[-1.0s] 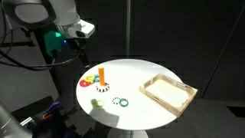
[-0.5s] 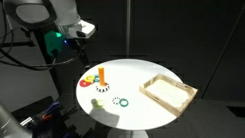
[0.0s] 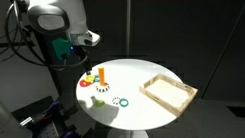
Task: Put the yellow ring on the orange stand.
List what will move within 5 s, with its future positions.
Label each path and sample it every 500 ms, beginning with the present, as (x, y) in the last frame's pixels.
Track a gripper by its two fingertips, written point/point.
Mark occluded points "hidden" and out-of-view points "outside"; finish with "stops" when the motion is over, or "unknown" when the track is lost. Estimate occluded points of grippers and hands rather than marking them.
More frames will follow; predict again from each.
yellow-green ring: (99, 103) (99, 103) (99, 103) (99, 103) (99, 103) (99, 103) (99, 103) (99, 104) (100, 101) (103, 93) (105, 83)
gripper: (88, 75)/(83, 66) (93, 79)/(87, 71) (93, 83)/(87, 75) (96, 91)/(90, 83) (99, 99)/(93, 91) (102, 104)/(96, 96) (104, 104)/(97, 96) (105, 104)/(99, 99) (106, 102)/(101, 98) (108, 95)/(104, 91) (111, 83)/(106, 80)

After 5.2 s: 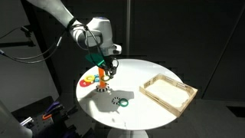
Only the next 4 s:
yellow-green ring: (106, 78) (106, 69) (105, 64) (102, 66) (99, 67) (101, 75) (102, 83) stops
gripper: (112, 78)/(107, 75) (112, 69)/(108, 65) (110, 65)/(106, 62) (107, 66)/(103, 63) (106, 68)/(102, 64) (104, 67)/(100, 64) (106, 68)/(99, 63) (105, 67)/(98, 62) (107, 64)/(99, 60)

